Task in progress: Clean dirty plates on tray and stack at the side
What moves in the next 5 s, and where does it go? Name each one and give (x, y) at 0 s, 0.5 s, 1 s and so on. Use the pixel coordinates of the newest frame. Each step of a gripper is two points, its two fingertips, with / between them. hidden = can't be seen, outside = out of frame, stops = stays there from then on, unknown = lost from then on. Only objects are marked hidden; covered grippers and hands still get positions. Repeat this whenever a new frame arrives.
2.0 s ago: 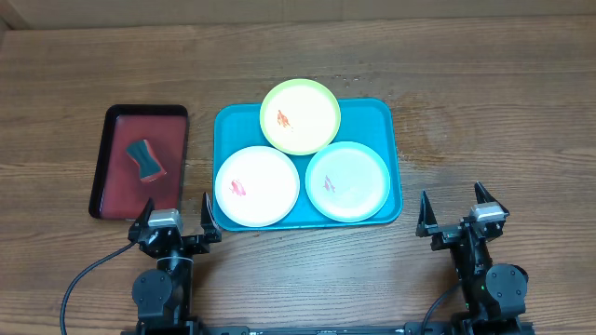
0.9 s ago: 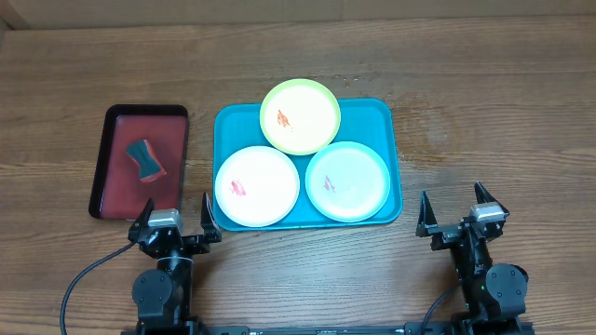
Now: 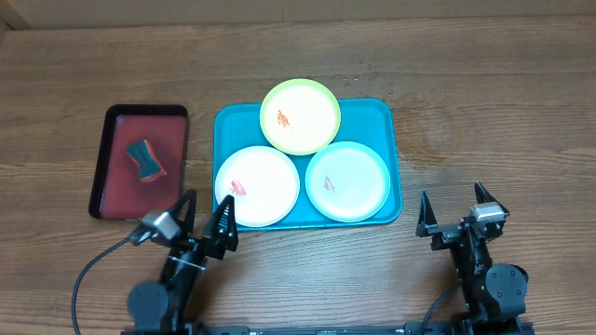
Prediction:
robot's left gripper: (194, 191)/(229, 196) (145, 175)/(189, 173) (129, 123)/(180, 104) (119, 173)/(153, 143) (140, 188)/(166, 168) (132, 177)/(161, 155) (120, 155)/(151, 140) (129, 161)/(159, 147) (148, 169)/(150, 168) (123, 153)/(159, 137) (130, 162)/(159, 150)

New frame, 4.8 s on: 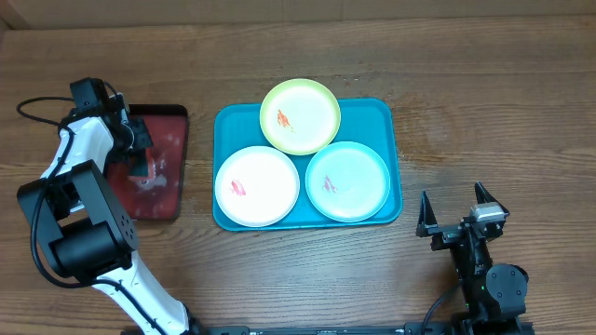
green and pink sponge: (140, 160) (140, 162) (140, 163) (141, 167) (141, 168) (141, 169) (142, 169) (127, 124) (137, 138) (177, 128) (246, 171)
robot's left gripper: (140, 146)/(141, 145) (140, 175)/(157, 167) (132, 181)/(169, 165) (143, 155)/(144, 155) (140, 182)/(161, 173) (135, 185)/(167, 171) (147, 173)/(149, 172) (131, 130)/(131, 130) (150, 159)/(150, 159) (160, 117)/(161, 117) (261, 175)/(261, 175)

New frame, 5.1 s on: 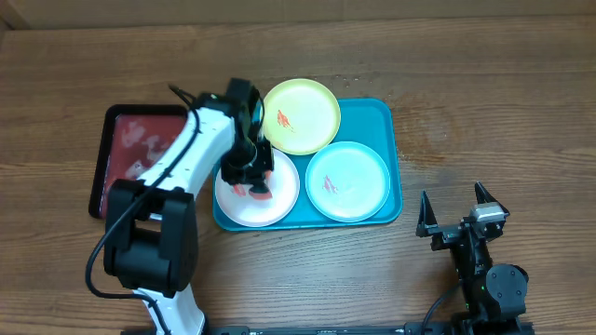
robot's left gripper: (262, 182)/(262, 182) (242, 194)/(273, 184) (193, 149)/(236, 128) (191, 150)/(235, 129) (192, 152)/(235, 131) (194, 153)/(235, 133) (204, 151)/(227, 140) (207, 154)/(226, 145) (239, 180)/(258, 173) (247, 184)/(265, 178) (254, 188)/(269, 184)
robot's right gripper: (424, 192)/(474, 184) (424, 192)/(474, 184) (396, 211)/(442, 180) (434, 211)/(497, 165) (365, 139)/(392, 104) (295, 147)/(327, 141) (285, 162)/(308, 157) (288, 171)/(301, 167) (293, 173)/(301, 171) stops

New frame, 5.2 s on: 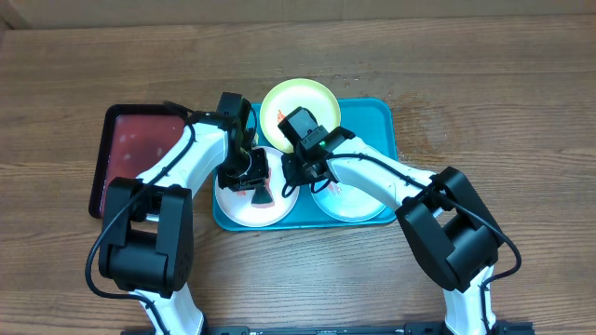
green and pink sponge: (262, 187) (247, 187) (253, 185) (255, 181) (235, 172) (264, 171) (226, 182) (180, 153) (145, 169) stops
white plate: (257, 186) (256, 186) (256, 185) (255, 184) (254, 182) (255, 182) (253, 182) (250, 174) (253, 153) (295, 130) (339, 107)
robot's left gripper: (254, 187)/(263, 185) (224, 183)/(224, 183) (252, 163)/(253, 163) (246, 180)/(247, 180) (228, 169)/(228, 169) (264, 169)/(264, 169) (211, 182)/(212, 182) (173, 145)/(173, 145) (134, 166)/(135, 166) (140, 164)/(140, 164) (140, 165)/(141, 165)
robot's right gripper: (297, 173)/(299, 173) (297, 173)/(299, 173) (296, 172)/(299, 172) (296, 172)/(298, 171) (296, 172)/(298, 171) (295, 172)/(298, 171) (295, 171)/(297, 171) (291, 161)/(291, 161) (297, 124)/(297, 124) (277, 108)/(277, 108) (333, 108)/(333, 108)

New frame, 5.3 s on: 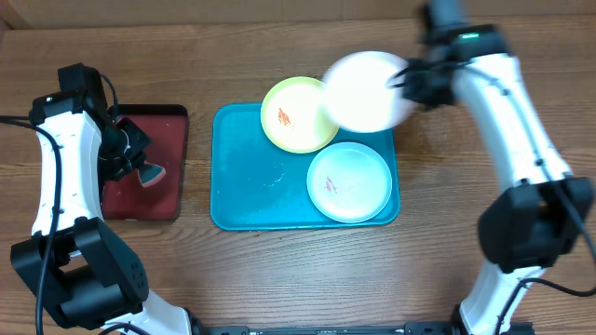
white plate: (369, 91) (439, 124) (453, 136) stops
yellow plate: (301, 114) (301, 114) (301, 114) (301, 114) (301, 114) (292, 122) (275, 141) (258, 159) (251, 167) stops
robot's left gripper: (140, 165)/(141, 164) (141, 161)/(141, 161) (141, 161)/(141, 160) (142, 159)/(142, 159) (142, 159)/(142, 158) (143, 158)/(143, 158) (146, 157)/(146, 157) (147, 153)/(147, 153) (141, 157)/(142, 156) (147, 173)/(150, 171) (142, 179)/(156, 169)
robot's right gripper: (418, 99)/(418, 99) (494, 142)/(494, 142) (476, 123)/(502, 141) (364, 68)/(397, 66) (319, 109)/(345, 98) (326, 111)/(327, 111) (282, 150)/(289, 147) (283, 149)/(289, 147) (283, 153)/(288, 151) stops

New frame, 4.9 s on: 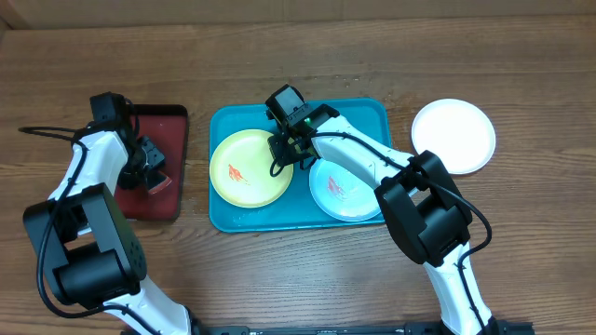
green and pink sponge: (156, 178) (153, 171) (150, 164) (158, 152) (205, 139) (234, 147) (250, 162) (254, 169) (253, 166) (256, 160) (255, 160)
robot's left gripper: (140, 178)/(155, 167) (150, 178)/(150, 178) (140, 157)/(140, 157) (151, 142)/(151, 142) (213, 136)/(213, 136) (240, 142)/(241, 142) (253, 156)/(254, 156) (244, 163)/(256, 159) (252, 157)/(254, 157) (246, 152)/(265, 147) (260, 152)/(260, 152)
robot's right gripper: (283, 155)/(288, 153) (283, 155)/(288, 153) (283, 155)/(287, 153) (287, 155)/(287, 155) (295, 157)/(295, 157) stops

